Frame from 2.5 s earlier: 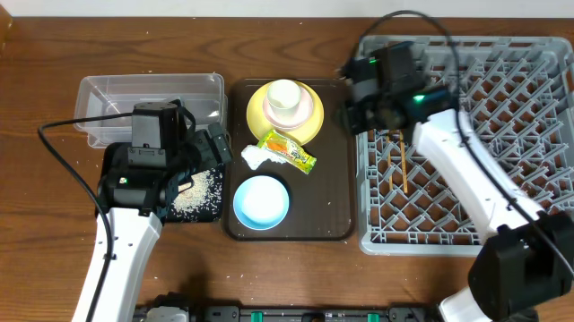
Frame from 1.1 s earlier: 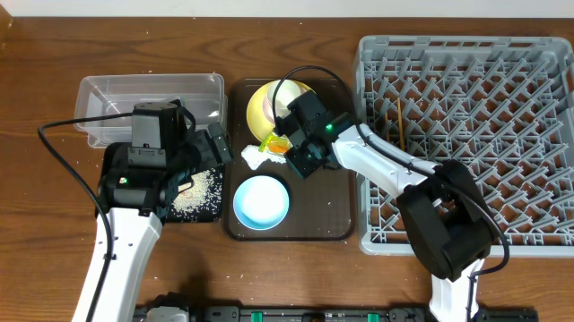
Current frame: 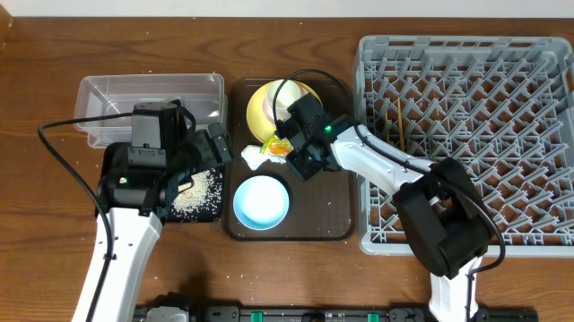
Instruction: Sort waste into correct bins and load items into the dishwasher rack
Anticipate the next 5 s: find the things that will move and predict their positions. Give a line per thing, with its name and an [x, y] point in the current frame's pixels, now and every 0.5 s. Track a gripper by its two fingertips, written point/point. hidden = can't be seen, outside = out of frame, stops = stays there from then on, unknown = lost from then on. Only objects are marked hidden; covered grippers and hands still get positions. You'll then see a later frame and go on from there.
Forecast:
light blue bowl: [261, 202] [261, 202] [261, 202] [262, 202] [263, 202] [265, 202] [278, 195] [299, 183] [297, 180] [298, 180] hidden
robot's right gripper: [294, 168]/[304, 160] [290, 157]/[301, 148] [287, 149]/[299, 139] [261, 190]/[270, 184] [273, 199]/[273, 199] [288, 192]/[288, 192] [304, 180]/[308, 179] [290, 180]/[303, 174] [280, 201]/[291, 193] [283, 206]/[293, 198] [290, 202]/[290, 202]

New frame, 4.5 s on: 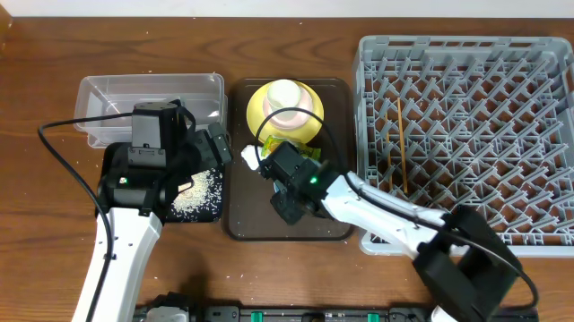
light blue bowl: [298, 180] hidden [303, 125] [387, 52] [381, 59] [379, 65] [387, 75] [391, 89] [392, 92] [392, 92] hidden
robot's right gripper: [283, 206]/[293, 198] [290, 202]/[290, 202] [295, 144]/[295, 144] [379, 58]/[379, 58] [377, 62]/[377, 62] [388, 71]/[388, 71] [410, 70]/[411, 69] [426, 68]/[427, 68] [434, 65]/[440, 72] [390, 86]/[417, 81] [340, 104]/[381, 88]

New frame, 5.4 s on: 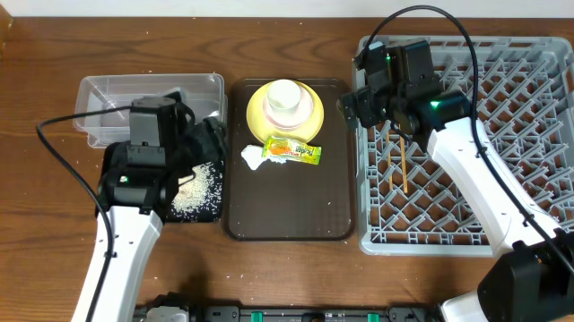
yellow-green snack wrapper: [291, 150] [291, 150] [291, 150] [291, 150] [291, 150] [294, 151] [299, 154] [299, 160] [300, 166] stops
robot's left gripper: [201, 136]/[226, 125] [233, 108]/[252, 101] [269, 101]/[284, 98] [263, 107]/[277, 105] [243, 143]/[261, 141] [241, 157]/[261, 156] [247, 160]/[260, 159] [249, 154]/[250, 154] [198, 106]/[199, 105] [165, 106]/[166, 106] [161, 112]/[182, 104]

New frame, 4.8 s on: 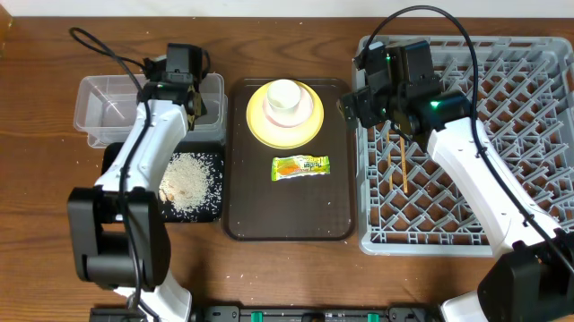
yellow-green snack wrapper: [300, 167] [300, 167] [300, 167] [300, 167] [300, 167] [300, 167] [302, 166] [303, 165] [299, 157] [250, 110] [184, 84]
robot's left gripper: [167, 111]/[174, 108] [169, 111]/[191, 104] [241, 138]/[260, 135] [272, 160]/[290, 160] [272, 159]/[289, 159] [271, 160]/[287, 160] [271, 167]/[285, 167] [274, 169]/[280, 169] [276, 166]/[277, 166] [230, 122]/[231, 122] [154, 108]/[155, 107]

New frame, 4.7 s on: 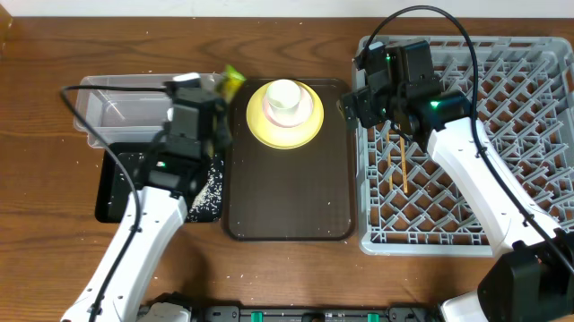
yellow-green snack wrapper: [225, 88] [156, 82] [160, 87] [164, 91] [174, 104] [176, 124] hidden hidden hidden [174, 129] [174, 129]
robot's left gripper: [196, 113]/[197, 113] [142, 113]/[143, 112] [128, 119]/[146, 107] [142, 97]/[143, 96] [157, 116]/[158, 115] [132, 103]/[139, 98] [208, 108]/[218, 104] [230, 98]/[246, 93] [261, 102]/[277, 99] [257, 100]/[273, 97] [259, 105]/[274, 102]

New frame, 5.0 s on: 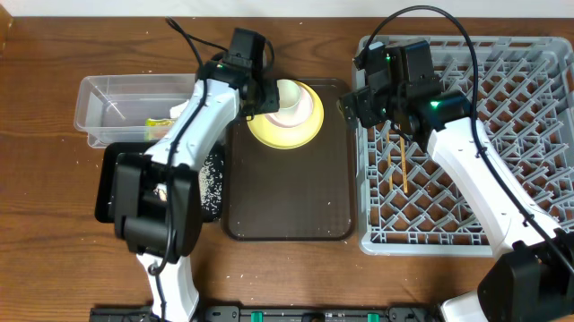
white cup: [283, 98] [281, 101] [281, 99] [281, 90] [285, 91] [289, 95] [301, 103] [320, 115] [328, 122] [326, 121] [323, 119]
robot's left gripper: [259, 105]/[274, 102] [263, 108]/[271, 107] [268, 99]/[269, 99] [264, 95]/[265, 95] [271, 97]/[272, 97] [277, 99]/[278, 99] [285, 102]/[285, 102] [314, 116]/[314, 116] [323, 122]/[323, 122] [322, 121]/[322, 121] [318, 127]/[320, 126]
robot's right gripper: [340, 104]/[381, 88] [340, 104]/[381, 88] [340, 104]/[381, 88] [340, 104]/[381, 88] [333, 120]/[371, 105] [337, 126]/[363, 112] [367, 131]/[383, 115] [335, 153]/[345, 123] [325, 152]/[329, 124] [323, 146]/[327, 122] [321, 139]/[325, 116]

